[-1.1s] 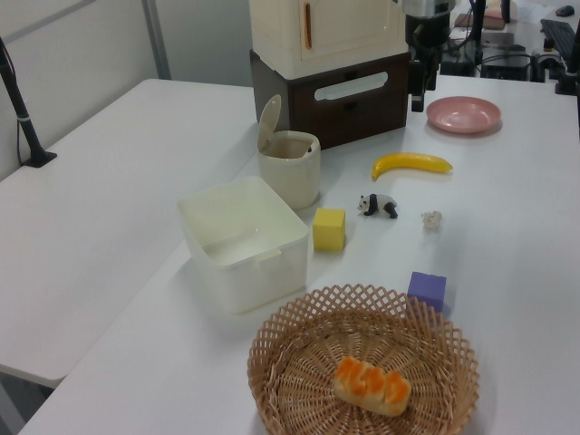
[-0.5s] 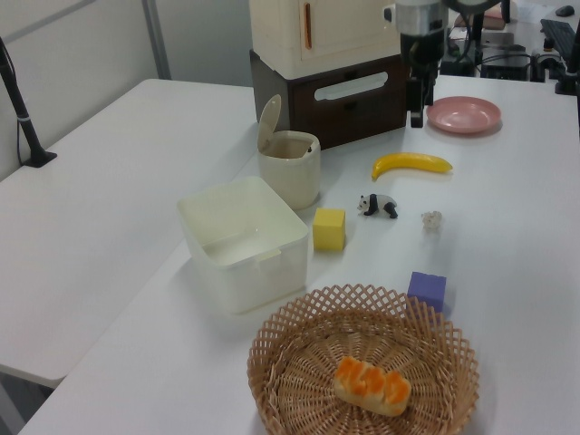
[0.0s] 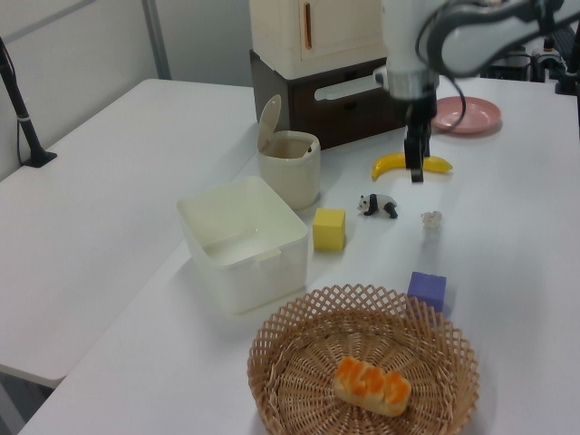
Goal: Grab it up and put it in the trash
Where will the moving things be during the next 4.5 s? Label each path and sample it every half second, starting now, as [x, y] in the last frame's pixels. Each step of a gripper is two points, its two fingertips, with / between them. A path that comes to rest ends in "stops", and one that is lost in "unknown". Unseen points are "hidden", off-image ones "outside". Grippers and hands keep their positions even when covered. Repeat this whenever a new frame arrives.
crumpled white paper ball: [431, 220] [431, 220] [430, 218] [416, 198] [368, 148] [319, 127] hidden hidden hidden hidden
gripper: [425, 156]/[418, 179] [427, 201]/[423, 226] [424, 221]/[423, 237] [413, 209]/[413, 212] [361, 136]/[360, 138] [308, 115]/[307, 116] [289, 119]/[285, 122] [295, 102]/[273, 111] [387, 86]/[364, 100] [428, 90]/[411, 108]

